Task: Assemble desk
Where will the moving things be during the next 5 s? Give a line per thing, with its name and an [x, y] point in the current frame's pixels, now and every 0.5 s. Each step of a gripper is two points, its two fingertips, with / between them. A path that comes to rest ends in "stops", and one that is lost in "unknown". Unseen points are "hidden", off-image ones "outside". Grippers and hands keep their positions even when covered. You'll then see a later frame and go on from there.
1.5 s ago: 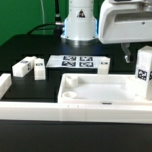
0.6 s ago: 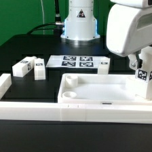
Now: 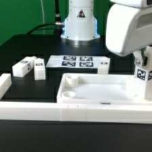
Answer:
gripper: [143, 64]/[151, 60] [140, 63]/outside [140, 62]/outside [141, 60]/outside [147, 60]/outside [139, 56]/outside [135, 59]/outside [135, 62]/outside [137, 63]/outside [142, 62]/outside [140, 62]/outside

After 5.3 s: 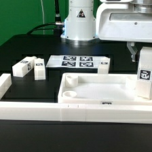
gripper: [141, 61]/outside [142, 60]/outside [144, 60]/[151, 64] [140, 56]/outside [136, 58]/outside [132, 59]/outside [135, 61]/outside [142, 61]/outside [140, 61]/outside [141, 60]/outside [142, 59]/outside

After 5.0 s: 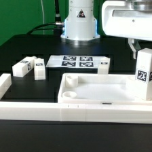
gripper: [142, 59]/outside [147, 59]/outside [144, 55]/outside [138, 57]/outside [132, 57]/outside [133, 58]/outside [142, 57]/outside [142, 57]/outside [144, 56]/outside [148, 56]/outside [151, 56]/outside

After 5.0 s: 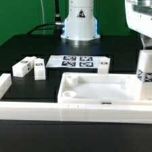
gripper: [151, 56]/outside [145, 54]/outside [140, 55]/outside [133, 59]/outside [133, 60]/outside [142, 59]/outside [141, 59]/outside [140, 58]/outside [142, 58]/outside [146, 58]/[151, 61] [146, 56]/outside

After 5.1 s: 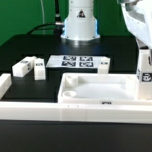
white tagged desk leg: [146, 75] [146, 75] [146, 75] [146, 75] [145, 75] [144, 75] [142, 76] [139, 76] [135, 76] [136, 75] [136, 75]
white desk top: [106, 90] [106, 90] [106, 90] [106, 90] [106, 90] [105, 90] [104, 90] [102, 89] [98, 88] [98, 90] [98, 90]
gripper: [145, 56]/outside [137, 56]/outside [132, 58]/outside [130, 59]/outside [130, 62]/outside [137, 60]/[151, 58] [138, 60]/outside [135, 59]/[150, 60] [127, 58]/[141, 61] [123, 47]/outside [117, 35]/[149, 37]

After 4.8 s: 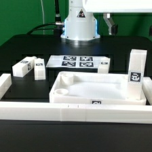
gripper: [117, 34]/[149, 35] [117, 36]/[149, 37] [106, 39]/[135, 38] [100, 44]/[127, 43] [89, 49]/[114, 48] [90, 50]/[114, 49] [90, 53]/[113, 53] [90, 55]/[113, 55] [90, 60]/[113, 60] [90, 60]/[113, 60] [92, 66]/[114, 66]

